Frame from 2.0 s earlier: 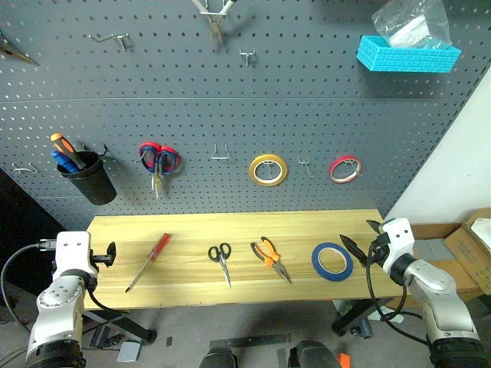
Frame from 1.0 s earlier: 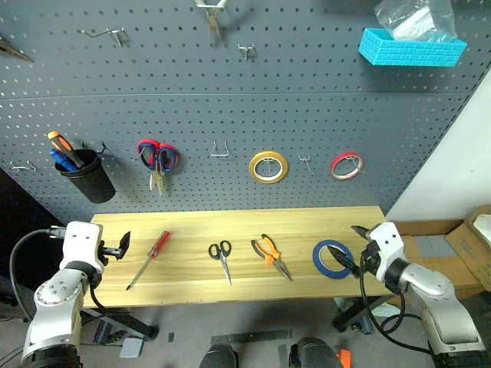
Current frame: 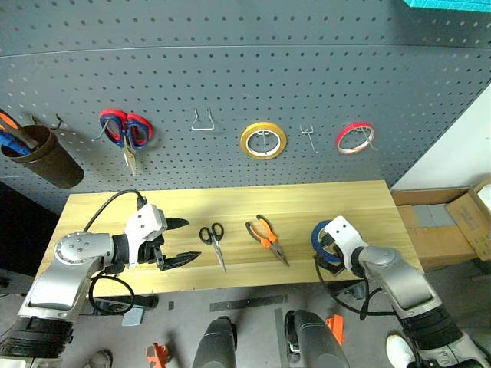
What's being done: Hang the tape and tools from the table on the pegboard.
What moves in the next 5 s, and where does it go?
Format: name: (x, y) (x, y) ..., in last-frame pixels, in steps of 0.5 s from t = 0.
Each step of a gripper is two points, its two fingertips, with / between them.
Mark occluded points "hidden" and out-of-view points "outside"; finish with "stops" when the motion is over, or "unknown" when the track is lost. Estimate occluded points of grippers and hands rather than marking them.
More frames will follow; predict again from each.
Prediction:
blue tape roll: (331, 241) (329, 239) (321, 212) (314, 184) (302, 163) (314, 153) (312, 141) (313, 141) (296, 142) (298, 142) (301, 142)
left gripper: (202, 253)/(190, 222) (207, 251)/(198, 219) (209, 246)/(198, 215) (211, 240)/(197, 212) (215, 232)/(199, 205) (221, 236)/(206, 207) (226, 226)/(210, 195) (226, 217)/(208, 186) (226, 211)/(207, 180) (205, 222)/(188, 194) (181, 250)/(170, 222)
right gripper: (317, 257)/(336, 240) (313, 259)/(331, 246) (305, 235)/(317, 223) (296, 211)/(303, 199) (286, 189)/(291, 179) (297, 177)/(302, 168) (295, 164)/(300, 156) (295, 164)/(300, 156) (292, 171)/(312, 150) (281, 226)/(306, 202) (265, 255)/(295, 234)

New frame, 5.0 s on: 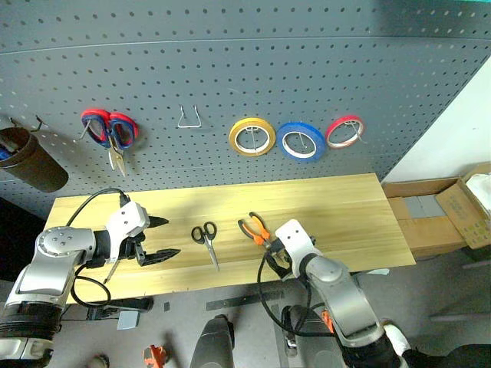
orange-handled pliers: (259, 236) (255, 236) (256, 236) (257, 234) (254, 232) (225, 191) (204, 119) (174, 65) (163, 49) (170, 54) (158, 34)
left gripper: (181, 250)/(170, 222) (180, 246)/(168, 219) (166, 243)/(153, 218) (165, 247)/(151, 222) (165, 250)/(150, 225) (164, 229)/(145, 207) (164, 211)/(142, 193) (162, 198)/(136, 183) (164, 193)/(136, 179) (173, 187)/(147, 175) (166, 190)/(138, 177)
right gripper: (265, 255)/(295, 234) (250, 245)/(279, 227) (247, 242)/(272, 228) (252, 241)/(268, 232) (252, 238)/(261, 232) (225, 202)/(234, 197) (204, 136)/(213, 131) (171, 85)/(182, 78) (153, 67)/(168, 58) (152, 64)/(173, 55) (136, 43)/(160, 35)

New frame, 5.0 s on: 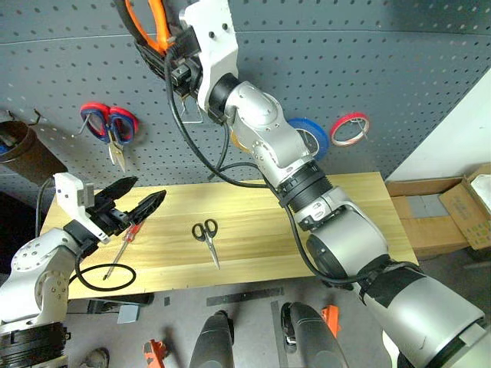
orange-handled pliers: (158, 34) (166, 57) (174, 75) (184, 96) (186, 102) (191, 104) (198, 103) (195, 100) (197, 100) (196, 100) (191, 100)
black-handled scissors: (208, 240) (211, 238) (211, 238) (210, 238) (210, 238) (210, 238) (211, 237) (209, 236) (210, 235) (205, 236) (190, 239)
left gripper: (166, 190)/(138, 177) (166, 181)/(137, 166) (167, 179)/(138, 165) (168, 178)/(138, 163) (167, 174)/(137, 160) (177, 193)/(148, 180) (194, 225)/(166, 214) (218, 248)/(186, 242) (220, 239)/(193, 238) (211, 241)/(199, 241) (191, 241)/(183, 239)
right gripper: (136, 43)/(160, 35) (153, 73)/(173, 64) (165, 91)/(182, 83) (178, 112)/(193, 105) (163, 104)/(194, 86) (187, 160)/(214, 128) (238, 252)/(248, 207) (252, 280)/(258, 235) (253, 282)/(260, 237) (255, 278)/(263, 234) (259, 248)/(270, 210)

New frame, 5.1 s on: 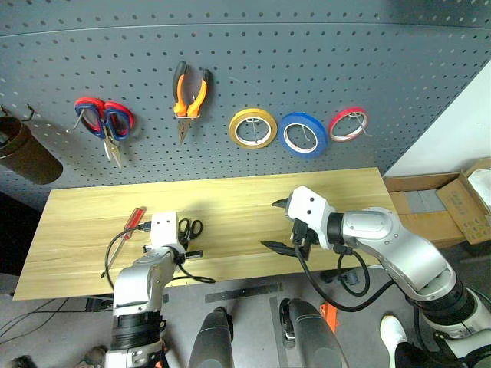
orange-handled pliers: (189, 100) (195, 98) (198, 97) (197, 97) (198, 97) (198, 97) (200, 98) (202, 99) (200, 100) (197, 99) (193, 98)
black-handled scissors: (186, 239) (160, 224) (110, 190) (96, 148) (93, 141) (104, 150) (100, 146) (98, 142) (103, 141) (107, 128) (104, 129)
left gripper: (186, 241)/(180, 239) (161, 225)/(155, 223) (114, 191)/(107, 190) (100, 151)/(93, 149) (98, 144)/(91, 143) (108, 152)/(101, 151) (105, 150)/(98, 148) (104, 146)/(96, 144) (115, 159)/(99, 157) (136, 208)/(99, 207) (146, 220)/(111, 216)
right gripper: (260, 242)/(271, 205) (258, 235)/(271, 198) (257, 228)/(268, 188) (255, 224)/(265, 181) (255, 223)/(264, 179) (258, 226)/(266, 184) (254, 221)/(263, 177) (247, 212)/(259, 167) (246, 205)/(259, 161) (248, 205)/(265, 166) (241, 212)/(263, 184)

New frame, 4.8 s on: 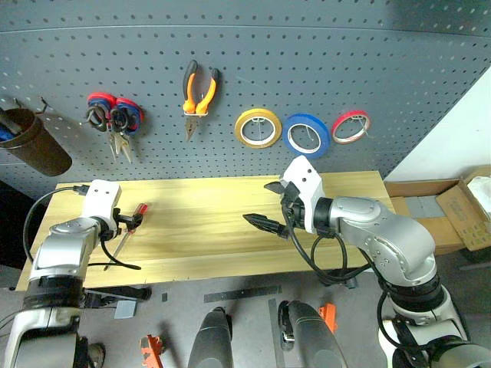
blue tape roll: (306, 136) (299, 133) (301, 129) (298, 123) (301, 121) (307, 120) (309, 124) (311, 127) (311, 131) (312, 134) (313, 135)
orange-handled pliers: (198, 99) (186, 97) (183, 91) (174, 87) (176, 84) (181, 81) (189, 83) (197, 84) (202, 89) (206, 93) (210, 93)
black-handled scissors: (110, 129) (96, 130) (89, 124) (81, 126) (81, 123) (84, 120) (91, 117) (98, 113) (106, 116) (113, 119) (118, 119)
red-handled screwdriver: (128, 234) (123, 237) (121, 235) (124, 233) (110, 217) (68, 189) hidden hidden hidden (9, 113) (22, 116)
left gripper: (141, 218)/(107, 215) (153, 223)/(117, 219) (147, 217)/(120, 215) (134, 217)/(123, 216) (115, 201)/(105, 201) (73, 174)/(61, 174) outside outside outside (6, 105)/(1, 65) (14, 98)/(7, 56)
right gripper: (242, 215)/(263, 186) (239, 208)/(262, 179) (232, 211)/(256, 181) (239, 210)/(263, 181) (238, 213)/(257, 176) (239, 217)/(252, 171) (237, 199)/(250, 154) (236, 181)/(249, 137) (233, 172)/(245, 125) (229, 175)/(240, 126) (230, 176)/(242, 127)

